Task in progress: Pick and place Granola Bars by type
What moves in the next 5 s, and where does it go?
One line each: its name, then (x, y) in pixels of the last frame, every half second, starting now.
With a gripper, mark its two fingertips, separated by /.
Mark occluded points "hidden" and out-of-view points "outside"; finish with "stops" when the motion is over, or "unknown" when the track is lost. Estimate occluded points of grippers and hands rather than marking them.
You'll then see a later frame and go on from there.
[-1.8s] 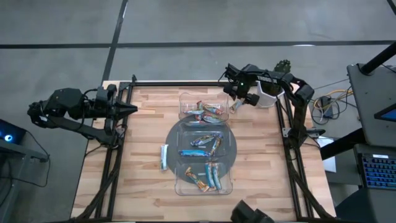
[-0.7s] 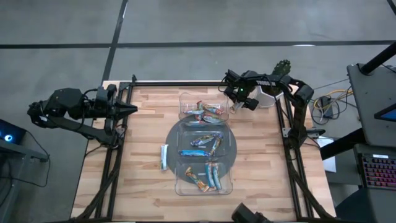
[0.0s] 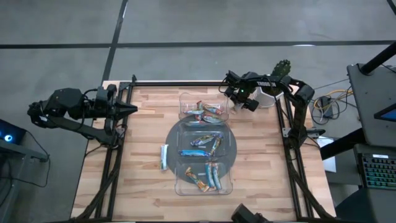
blue and orange granola bar: (237, 105) (237, 105) (237, 102) (238, 97) (239, 88) (232, 93) (213, 101) (202, 128) (204, 164) (203, 178) (201, 187)
robot's right gripper: (235, 105)/(240, 108) (236, 105)/(239, 107) (236, 105)/(238, 106) (238, 97)/(240, 98) (239, 84)/(241, 85) (232, 88)/(234, 89) (212, 101)/(214, 100) (205, 134)/(205, 131) (212, 169)/(211, 166) (208, 185)/(207, 182) (209, 190)/(208, 185)

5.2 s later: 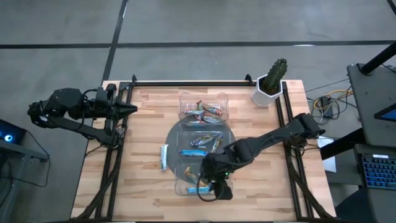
robot's left gripper: (146, 111)/(146, 112) (147, 113)/(147, 113) (149, 119)/(149, 120) (157, 120)/(156, 124) (160, 124)/(159, 133) (158, 135)/(157, 143) (162, 146)/(160, 154) (161, 149)/(155, 156) (159, 149)/(154, 156) (158, 150)/(155, 158) (159, 150)/(163, 157)
robot's right gripper: (210, 190)/(208, 183) (213, 178)/(212, 173) (223, 141)/(222, 138) (228, 131)/(228, 126) (228, 129)/(228, 123) (228, 129)/(228, 123) (230, 130)/(230, 124) stops

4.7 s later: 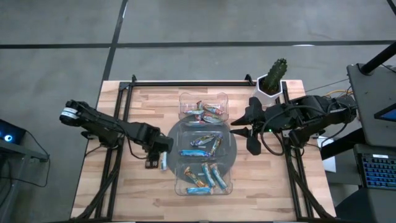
robot's left gripper: (157, 150)/(157, 157) (157, 151)/(164, 154) (155, 152)/(163, 152) (162, 153)/(169, 152) (158, 153)/(165, 153) (159, 148)/(165, 149) (161, 151)/(166, 151) (159, 153)/(166, 152) (160, 155)/(166, 155) (160, 156)/(165, 156) (159, 154)/(162, 155)

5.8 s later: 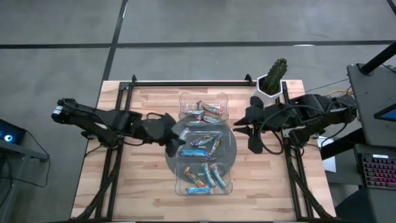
blue and orange granola bar: (181, 139) (194, 152) (201, 160) (204, 166) (210, 172) stops
robot's left gripper: (183, 139)/(184, 142) (199, 150)/(199, 154) (202, 163)/(202, 167) (203, 173)/(202, 177) (202, 171)/(201, 180) (196, 169)/(196, 178) (195, 156)/(195, 160) (171, 114)/(171, 114) (149, 105)/(149, 105) (150, 110)/(150, 110) (147, 102)/(147, 102)
robot's right gripper: (234, 128)/(234, 125) (240, 130)/(240, 130) (244, 127)/(244, 127) (244, 127)/(244, 127) (244, 127)/(244, 127) (244, 127)/(244, 127) (244, 127)/(244, 127) (254, 113)/(254, 113) (269, 102)/(269, 102) (274, 104)/(274, 104) (286, 90)/(286, 90)

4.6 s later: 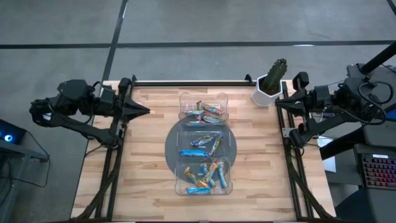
robot's left gripper: (150, 109)/(150, 109) (146, 100)/(146, 100) (143, 83)/(143, 83) (144, 87)/(144, 87) (165, 99)/(165, 99) (168, 108)/(168, 108) (169, 111)/(169, 111) (157, 114)/(157, 114) (160, 125)/(160, 125) (160, 127)/(160, 127) (158, 128)/(158, 128)
robot's right gripper: (275, 103)/(275, 103) (287, 89)/(287, 89) (291, 79)/(291, 79) (298, 84)/(298, 84) (285, 102)/(285, 102) (270, 118)/(270, 118) (257, 129)/(257, 129) (258, 128)/(258, 128) (256, 130)/(256, 130) (252, 133)/(252, 133) (252, 131)/(252, 131)

